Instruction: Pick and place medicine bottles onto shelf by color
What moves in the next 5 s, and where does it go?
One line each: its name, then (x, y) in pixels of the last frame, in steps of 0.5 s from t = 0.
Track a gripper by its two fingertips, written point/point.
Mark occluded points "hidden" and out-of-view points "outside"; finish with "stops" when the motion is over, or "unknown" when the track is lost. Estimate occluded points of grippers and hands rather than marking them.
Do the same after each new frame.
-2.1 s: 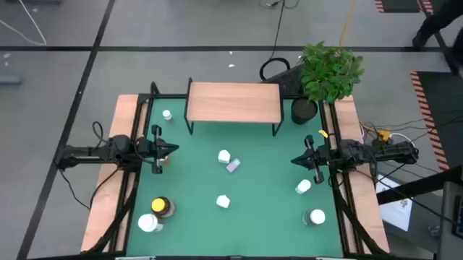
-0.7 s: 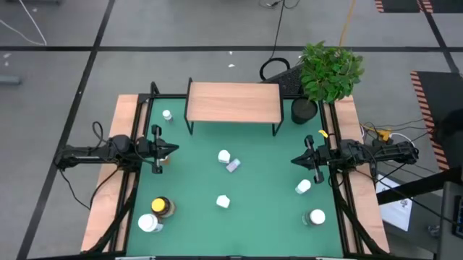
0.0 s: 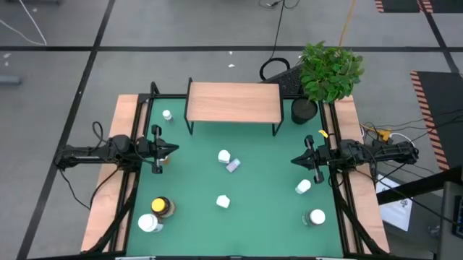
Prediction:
robot's left gripper: (180, 147)/(180, 147) (180, 147)/(180, 147) (180, 147)/(180, 147) (177, 145)/(177, 145) (175, 137)/(175, 137) (183, 133)/(184, 134) (165, 112)/(174, 117) (160, 112)/(169, 115) stops
robot's right gripper: (291, 162)/(291, 162) (291, 162)/(291, 162) (293, 155)/(293, 155) (293, 154)/(293, 154) (291, 146)/(292, 144) (293, 130)/(296, 124) (289, 132)/(293, 126) stops

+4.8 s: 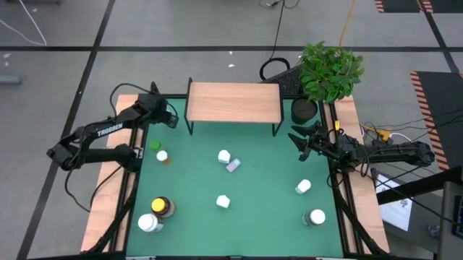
small white bottle: hidden (167, 105) (185, 97) (202, 88) (211, 90) (208, 89) (202, 84) stops
robot's left gripper: (165, 113)/(170, 115) (163, 100)/(168, 103) (170, 71)/(176, 75) (199, 77)/(203, 83) (209, 85)/(212, 90) (206, 86)/(210, 92) (197, 79)/(201, 84) (199, 80)/(204, 87) (200, 79)/(208, 90) (197, 76)/(206, 89) (195, 95)/(203, 107)

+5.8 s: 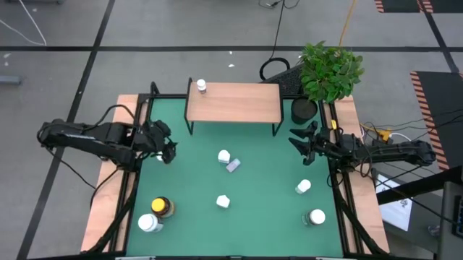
robot's left gripper: (171, 135)/(178, 143) (156, 137)/(167, 143) (154, 136)/(166, 144) (151, 137)/(161, 145) (152, 139)/(162, 146) (152, 139)/(161, 146) (159, 138)/(165, 142) (160, 138)/(167, 142) (159, 135)/(169, 143) (153, 138)/(164, 148) (155, 140)/(165, 151)

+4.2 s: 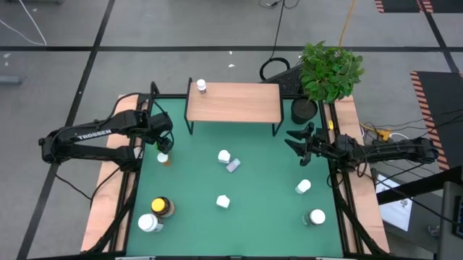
green-capped bottle: (159, 147) hidden hidden hidden hidden hidden hidden (201, 94) stops
robot's left gripper: (155, 135)/(166, 144) (153, 140)/(164, 150) (156, 140)/(166, 150) (158, 142)/(164, 148) (157, 124)/(164, 130) (176, 84)/(184, 91) (194, 88)/(201, 95) (194, 87)/(201, 93) (194, 84)/(204, 93) (195, 83)/(205, 94) (200, 105)/(207, 117)

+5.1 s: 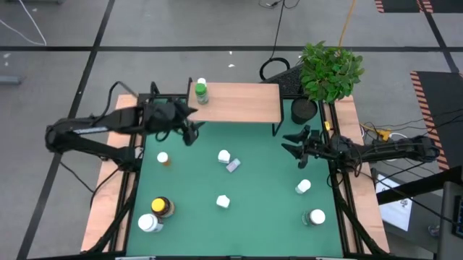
robot's left gripper: (198, 110)/(205, 122) (188, 116)/(194, 126) (200, 115)/(205, 126) (205, 116)/(210, 126) (206, 135)/(209, 147) (195, 155)/(199, 166) (193, 162)/(194, 174) (166, 150)/(172, 158) (163, 150)/(173, 162) (160, 150)/(170, 159) (159, 153)/(169, 160)
robot's right gripper: (282, 145)/(283, 138) (284, 142)/(285, 135) (282, 144)/(283, 137) (280, 148)/(281, 141) (280, 151)/(280, 144) (278, 156)/(278, 148) stops

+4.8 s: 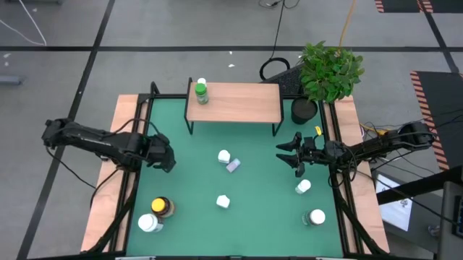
robot's left gripper: (160, 152)/(169, 160) (159, 154)/(168, 161) (161, 154)/(168, 160) (170, 139)/(177, 146) (189, 107)/(196, 115) (193, 101)/(200, 108) (196, 102)/(204, 110) (190, 97)/(201, 108) (181, 129)/(192, 144) (163, 177)/(173, 192) (156, 195)/(164, 210)

